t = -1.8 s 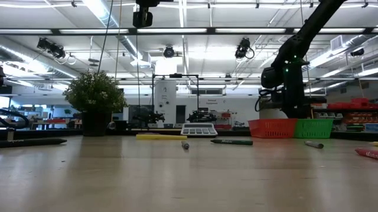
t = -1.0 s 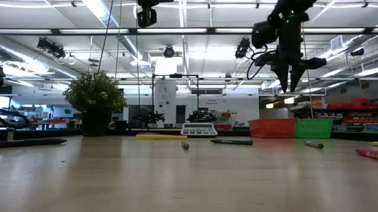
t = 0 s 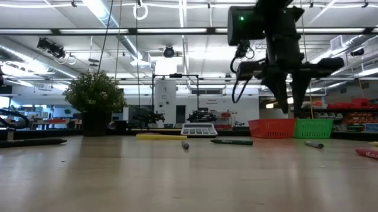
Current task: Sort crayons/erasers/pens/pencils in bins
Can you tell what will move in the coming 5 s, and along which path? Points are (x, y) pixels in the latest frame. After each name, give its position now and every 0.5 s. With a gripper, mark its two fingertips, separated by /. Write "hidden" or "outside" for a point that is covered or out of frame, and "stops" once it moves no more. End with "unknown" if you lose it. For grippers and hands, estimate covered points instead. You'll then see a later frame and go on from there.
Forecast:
grey crayon: (314, 144) (314, 144) (315, 145) (316, 145) (316, 144) (312, 137) (303, 120) (305, 101) (301, 106) hidden hidden
robot's right gripper: (287, 112)/(298, 112) (307, 134)/(318, 133) (310, 144)/(322, 144) (310, 146)/(317, 146) (313, 148)/(319, 148) (300, 138)/(304, 138) (299, 117)/(303, 117) (307, 97)/(310, 97) (303, 106)/(306, 106) (296, 118)/(299, 117) (297, 123)/(299, 123)

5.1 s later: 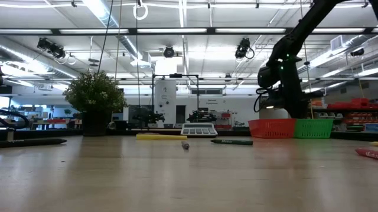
robot's right gripper: (299, 125)/(301, 125) (297, 129)/(301, 128) (299, 119)/(304, 118) (268, 92)/(272, 92) (240, 96)/(244, 98) (238, 119)/(243, 120) (229, 133)/(233, 134) (226, 136)/(230, 136) (228, 138)/(232, 139) (233, 143)/(237, 144) (235, 144)/(236, 144)

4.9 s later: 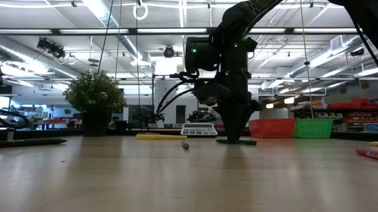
dark green crayon: (236, 142) (246, 132) (255, 123) (287, 116) (304, 110) hidden hidden hidden hidden hidden hidden
robot's right gripper: (235, 144)/(236, 144) (233, 134)/(235, 134) (260, 128)/(261, 128) (284, 115)/(286, 115) (305, 109)/(308, 109) (299, 112)/(302, 112) (295, 128)/(297, 128) (294, 132)/(297, 131) (294, 123)/(300, 122) (292, 100)/(300, 100) (300, 91)/(311, 91)

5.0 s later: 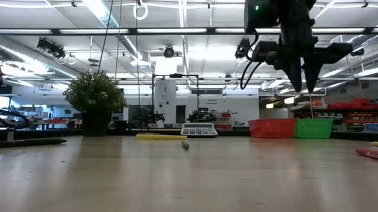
red crayon: (372, 154) (372, 154) (372, 154) (372, 154) (372, 154) (372, 154) (368, 154) (361, 155) (362, 155) (365, 155) (366, 156)
robot's right gripper: (300, 91)/(311, 91) (339, 84)/(359, 83) (375, 118)/outside (371, 133)/outside (375, 137)/outside outside outside (347, 153)/(367, 154) (351, 153)/(374, 156) outside outside

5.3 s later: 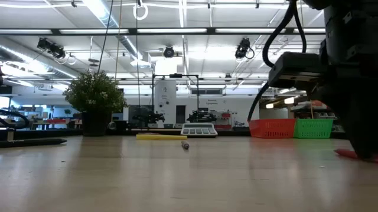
red crayon: (363, 156) (349, 157) (338, 158) (335, 158) (336, 158) (336, 158) (338, 157) (339, 141) (331, 107) (317, 96) (309, 98)
robot's right gripper: (366, 154)/outside (337, 143)/(349, 144) (320, 138)/(332, 140) (315, 143)/(327, 146) (322, 160)/(335, 163) (333, 163)/(342, 165) (325, 155)/(333, 156) (323, 138)/(330, 140) (326, 105)/(331, 106) (317, 95)/(320, 95) (307, 96)/(310, 96)

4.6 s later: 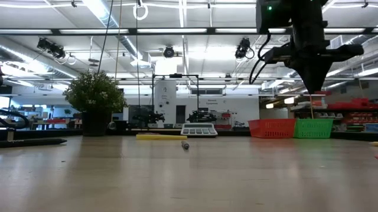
red crayon: (314, 95) (308, 99) (304, 103) hidden hidden hidden hidden hidden hidden hidden hidden
robot's right gripper: (313, 94)/(317, 94) (308, 97)/(310, 97) (300, 105)/(302, 105) (297, 114)/(300, 114) (299, 124)/(302, 123) (299, 124)/(305, 123) (294, 94)/(304, 94) (326, 89)/(338, 89) outside outside outside

